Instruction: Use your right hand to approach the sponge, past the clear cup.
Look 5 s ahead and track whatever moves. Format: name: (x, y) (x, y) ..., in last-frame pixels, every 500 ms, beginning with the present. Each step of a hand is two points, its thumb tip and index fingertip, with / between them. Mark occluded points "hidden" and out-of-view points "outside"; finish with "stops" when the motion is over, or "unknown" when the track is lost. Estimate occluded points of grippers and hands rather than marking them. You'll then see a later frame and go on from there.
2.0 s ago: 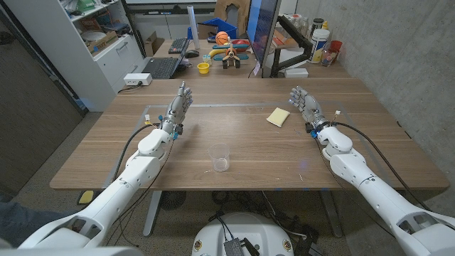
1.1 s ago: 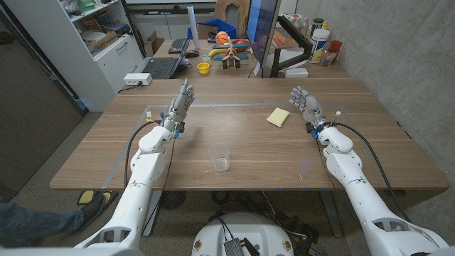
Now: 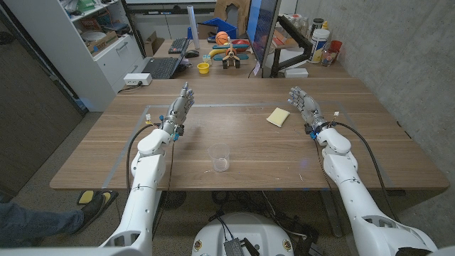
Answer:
right robot hand: (298, 93)/(296, 87) (296, 92)/(294, 85) (294, 90)/(292, 84) (293, 90)/(289, 83) (291, 89)/(287, 82) (290, 88)/(285, 82) (288, 87)/(282, 81) (287, 87)/(280, 81) (284, 88)/(278, 82) (281, 88)/(276, 82) (279, 88)/(274, 83)

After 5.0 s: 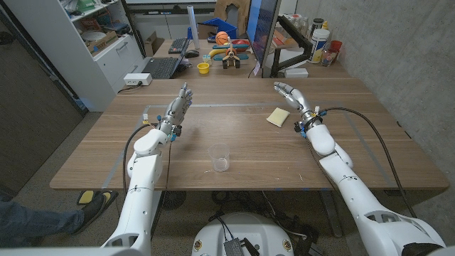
right robot hand: (279, 88)/(274, 83) (274, 89)/(273, 84) (271, 91)/(272, 85) (269, 92)/(270, 87) (267, 94)/(268, 88) (266, 96)/(267, 90) (266, 99)/(267, 92) (266, 101)/(268, 94) (265, 102)/(268, 95) stops

